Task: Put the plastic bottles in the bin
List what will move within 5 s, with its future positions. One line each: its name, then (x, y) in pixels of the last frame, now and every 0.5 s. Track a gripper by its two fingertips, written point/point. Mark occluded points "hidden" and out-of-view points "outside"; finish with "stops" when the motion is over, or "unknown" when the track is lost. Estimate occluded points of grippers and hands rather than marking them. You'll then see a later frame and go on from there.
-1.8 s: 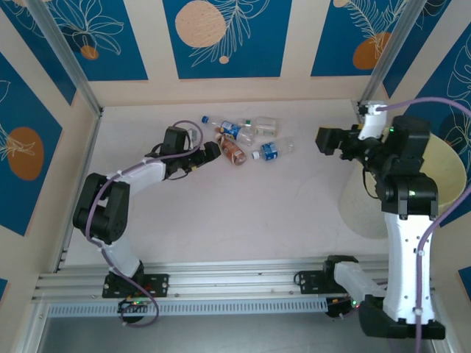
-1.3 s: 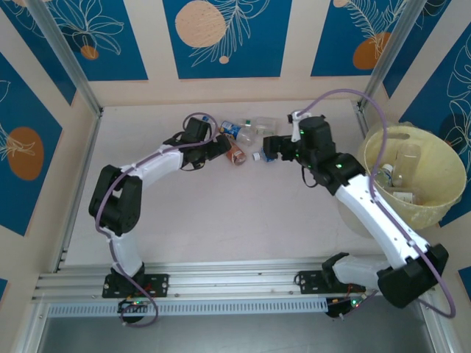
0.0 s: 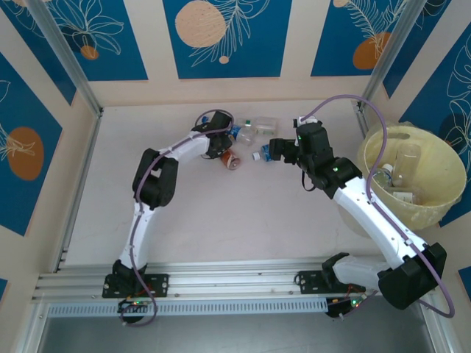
brown tea bottle: (226, 154) (223, 159) (236, 151) (240, 147) (242, 144) (249, 143) (289, 137) (351, 129) (403, 152) (444, 170) hidden
robot's left gripper: (214, 149)/(222, 143) (214, 150)/(220, 147) (235, 138)/(241, 136) (241, 133)/(246, 131) (242, 131)/(248, 128) (229, 132)/(244, 125) (213, 134)/(230, 127) (211, 135)/(228, 127) (217, 136)/(233, 128) (217, 129)/(234, 121) (217, 130)/(234, 121)
robot's right gripper: (286, 139)/(317, 142) (280, 153)/(307, 157) (258, 156)/(281, 161) (241, 156)/(262, 160) (235, 153)/(247, 156) (244, 155)/(255, 156) (285, 150)/(299, 151) (347, 144)/(364, 148) (417, 154)/(436, 166) (430, 181)/(447, 202) (422, 165)/(447, 195)

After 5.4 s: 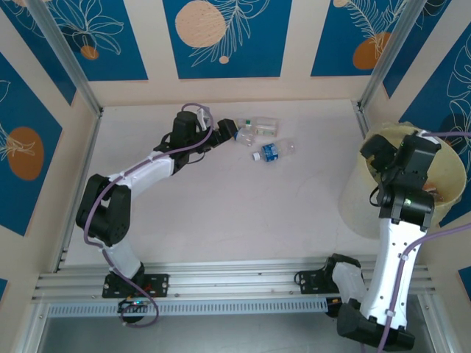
blue-label bottle with white cap: (274, 150) (274, 150) (274, 150) (274, 151) (274, 153) (273, 153) (276, 146) (297, 130) (347, 129) (401, 143) (403, 147)
robot's left gripper: (217, 134)/(233, 124) (212, 142)/(229, 132) (199, 154)/(217, 144) (185, 159)/(206, 151) (180, 162)/(201, 153) (181, 161)/(201, 150) (181, 161)/(201, 150) (184, 161)/(203, 150) (189, 163)/(206, 152) (190, 161)/(208, 150) (192, 161)/(209, 148)
robot's right gripper: (390, 146)/(417, 172) (314, 127)/(344, 132) (273, 144)/(295, 132) (277, 149)/(293, 134) (275, 159)/(287, 143) (275, 170)/(282, 156) (278, 156)/(284, 149) (289, 135)/(299, 130) (352, 126)/(365, 127) (408, 148)/(417, 159) (412, 146)/(418, 158)

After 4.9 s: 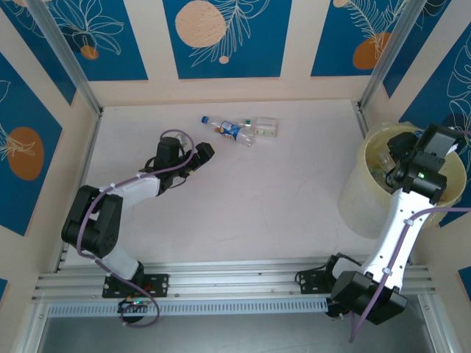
blue-label bottle with white cap: (405, 146) (396, 148) hidden hidden hidden hidden (391, 148) stops
Pepsi bottle with blue cap: (230, 130) (230, 130) (230, 130) (230, 130) (230, 130) (230, 130) (230, 130) (230, 130) (230, 130) (227, 132) (233, 139)
robot's left gripper: (192, 160)/(209, 148) (194, 159)/(210, 146) (195, 161)/(210, 147) (196, 161)/(211, 148) (196, 160)/(212, 147) (196, 160)/(212, 147) (198, 155)/(213, 141) (193, 151)/(210, 136) (188, 156)/(204, 139) (183, 163)/(198, 146) (189, 156)/(204, 139)
robot's right gripper: (413, 147)/(419, 159) (399, 140)/(411, 164) (392, 124)/(409, 152) (385, 130)/(403, 157) (392, 118)/(412, 146) (381, 133)/(400, 159) (323, 104)/(352, 115) (258, 128)/(280, 118) (243, 138)/(260, 126) (239, 146)/(251, 134) (246, 152)/(255, 143)

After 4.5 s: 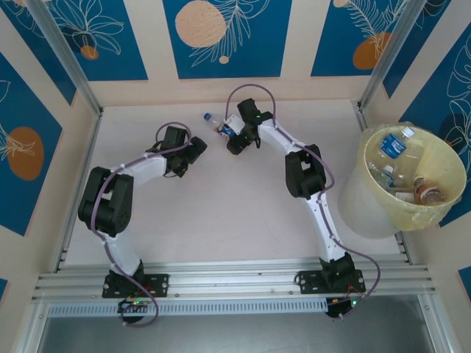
Pepsi bottle with blue cap: (227, 132) (233, 139) (246, 143) (288, 135) (330, 126) (374, 127) (422, 140) (437, 152) (429, 162) (420, 172) (419, 174)
robot's left gripper: (183, 163)/(198, 146) (189, 156)/(204, 140) (199, 145)/(211, 131) (213, 139)/(221, 128) (216, 142)/(226, 132) (206, 144)/(222, 139) (215, 143)/(231, 140) stops
robot's right gripper: (239, 146)/(251, 134) (246, 152)/(254, 144) (252, 170)/(262, 162) (268, 169)/(281, 163) (310, 154)/(327, 153) (378, 151)/(399, 157) (421, 171)/(440, 183) (415, 167)/(447, 188) (401, 162)/(431, 182) (380, 152)/(410, 172) (392, 155)/(420, 177)

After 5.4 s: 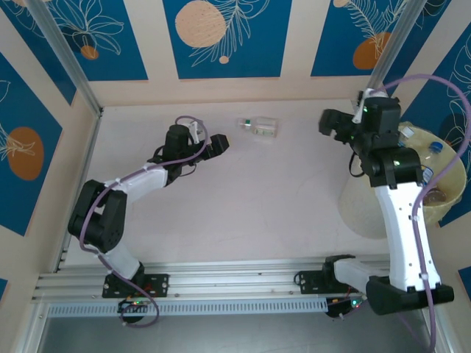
clear bottle with green neck ring: (260, 126) (259, 127) (258, 128) (253, 132) (248, 135) (244, 137) (245, 136) (245, 136) (246, 135) (249, 137) (250, 139)
robot's left gripper: (208, 146)/(226, 139) (180, 162)/(202, 150) (178, 164)/(199, 152) (178, 164)/(198, 152) (179, 166)/(199, 154) (180, 170)/(199, 157) (189, 158)/(209, 148) (217, 113)/(236, 113) (234, 127)/(250, 128) (233, 144)/(249, 148) (239, 148)/(254, 153)
robot's right gripper: (342, 116)/(376, 127) (272, 124)/(296, 117) (262, 119)/(281, 109) (255, 139)/(271, 129) (251, 128)/(269, 116) (244, 131)/(267, 129) (249, 139)/(272, 136) (266, 134)/(290, 142) (275, 133)/(298, 143) (279, 133)/(302, 144) (268, 129)/(290, 139)

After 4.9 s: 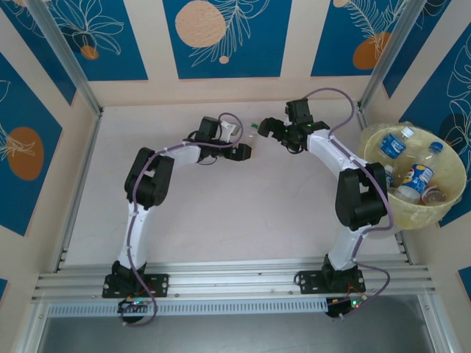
clear bottle with green neck ring: (250, 139) (251, 139) (253, 139) (258, 140) (295, 114) (382, 140) hidden hidden (393, 171) stops
robot's left gripper: (237, 148)/(252, 152) (232, 153)/(249, 156) (190, 159)/(209, 153) (185, 160)/(205, 152) (197, 153)/(215, 147) (217, 149)/(234, 148) (217, 150)/(235, 149) (216, 150)/(233, 149) (204, 151)/(223, 147) (133, 148)/(158, 138) (129, 171)/(155, 169)
robot's right gripper: (270, 129)/(292, 140) (259, 128)/(281, 134) (249, 134)/(271, 135) (257, 141)/(268, 141) (287, 115)/(304, 114) (397, 147)/(418, 155) (398, 161)/(422, 173) (390, 146)/(427, 163) (328, 137)/(361, 140) (286, 166)/(311, 160) (296, 171)/(320, 169)

